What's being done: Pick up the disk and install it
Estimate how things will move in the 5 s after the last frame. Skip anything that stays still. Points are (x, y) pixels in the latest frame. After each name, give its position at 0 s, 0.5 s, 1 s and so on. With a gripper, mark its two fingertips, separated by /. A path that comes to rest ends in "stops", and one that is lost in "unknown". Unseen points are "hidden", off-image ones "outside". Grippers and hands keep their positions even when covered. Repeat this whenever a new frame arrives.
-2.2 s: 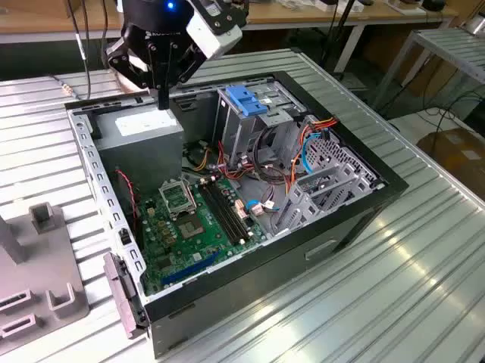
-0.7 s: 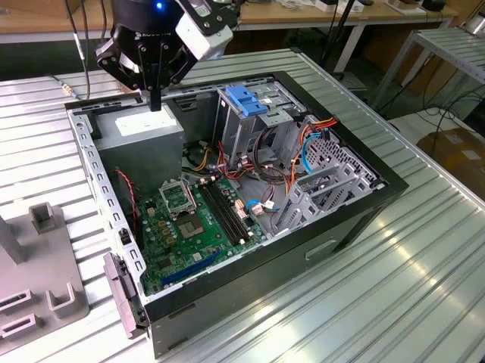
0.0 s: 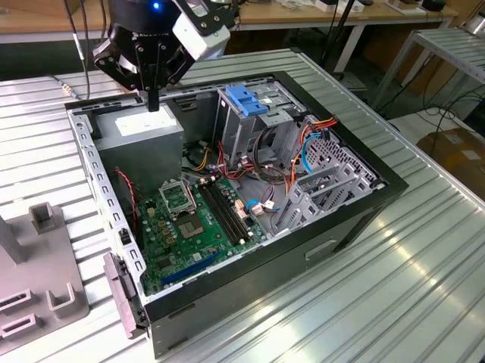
gripper: (154, 110)/(154, 110) (152, 110)/(152, 110) (151, 111)/(151, 111) (150, 111)/(150, 111) (149, 111)/(149, 111) (146, 111)/(146, 112) (144, 112)/(144, 112) (141, 113)/(141, 113) (138, 113)/(138, 113) (136, 114)/(135, 114) (133, 114)/(133, 114)

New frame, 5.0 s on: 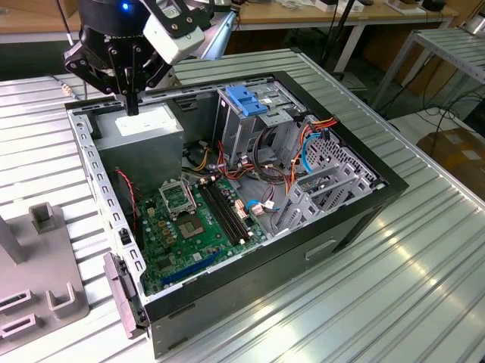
gripper: (133, 114)/(133, 114) (131, 115)/(131, 115) (128, 115)/(128, 115) (125, 116)/(125, 116) (123, 116)/(123, 116) (120, 117)/(120, 117) (118, 117)/(117, 117) (114, 118)/(114, 118) (109, 119)/(109, 119) (97, 120)/(97, 120) (86, 120)/(86, 120)

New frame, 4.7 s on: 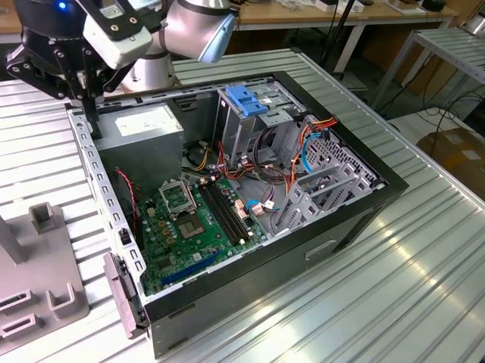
gripper: (93, 120)/(93, 120) (75, 121)/(75, 121) (52, 126)/(52, 126) (30, 133)/(29, 133) (22, 138)/(21, 138) (9, 141)/(9, 141) outside outside outside outside outside

